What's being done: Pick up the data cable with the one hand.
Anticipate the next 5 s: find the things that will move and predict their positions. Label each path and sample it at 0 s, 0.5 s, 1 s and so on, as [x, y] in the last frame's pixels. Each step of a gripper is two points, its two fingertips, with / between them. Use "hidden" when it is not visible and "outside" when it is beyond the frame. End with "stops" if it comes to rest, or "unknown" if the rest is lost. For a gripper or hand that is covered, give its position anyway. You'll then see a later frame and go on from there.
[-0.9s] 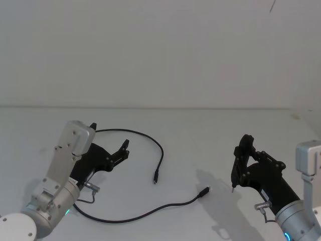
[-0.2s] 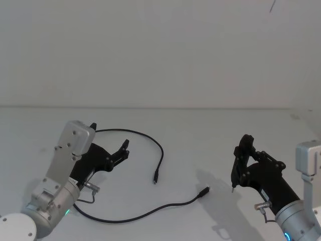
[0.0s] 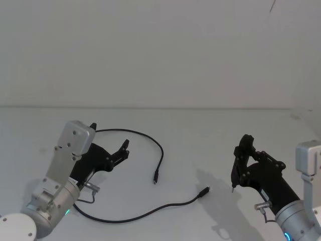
left gripper: [95, 124]/[127, 140] [95, 124]/[127, 140] [99, 124]/[131, 142] [113, 133]/[140, 155] [131, 147]/[153, 172] [143, 161]/[164, 188] [149, 172]/[169, 198] [154, 181]/[174, 207] [158, 186]/[170, 203] [161, 192]/[166, 199] [163, 192]/[166, 196]

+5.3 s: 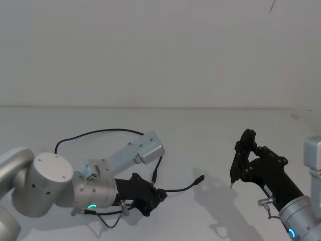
black data cable: [122, 173] [122, 169] [122, 166] stops
black voltage tester pen: [241, 155] [242, 140] [242, 127] [237, 123] [233, 121] [230, 120] [228, 121] [228, 123] [227, 125] stops
left gripper: [164, 190]/[167, 195] [160, 179]/[162, 183] [157, 174]/[159, 179] [156, 173]/[158, 178] [156, 171]/[158, 176] [155, 170]/[157, 175] [155, 170]/[157, 175] stops
right gripper: [238, 144]/[250, 141] [240, 128]/[252, 126] [240, 114]/[252, 112] [235, 110]/[247, 108] [231, 108]/[243, 107] [228, 107]/[240, 106] [227, 109]/[239, 108] [227, 110]/[239, 110] [226, 112]/[238, 111] [225, 112]/[236, 111] [223, 112]/[235, 111]

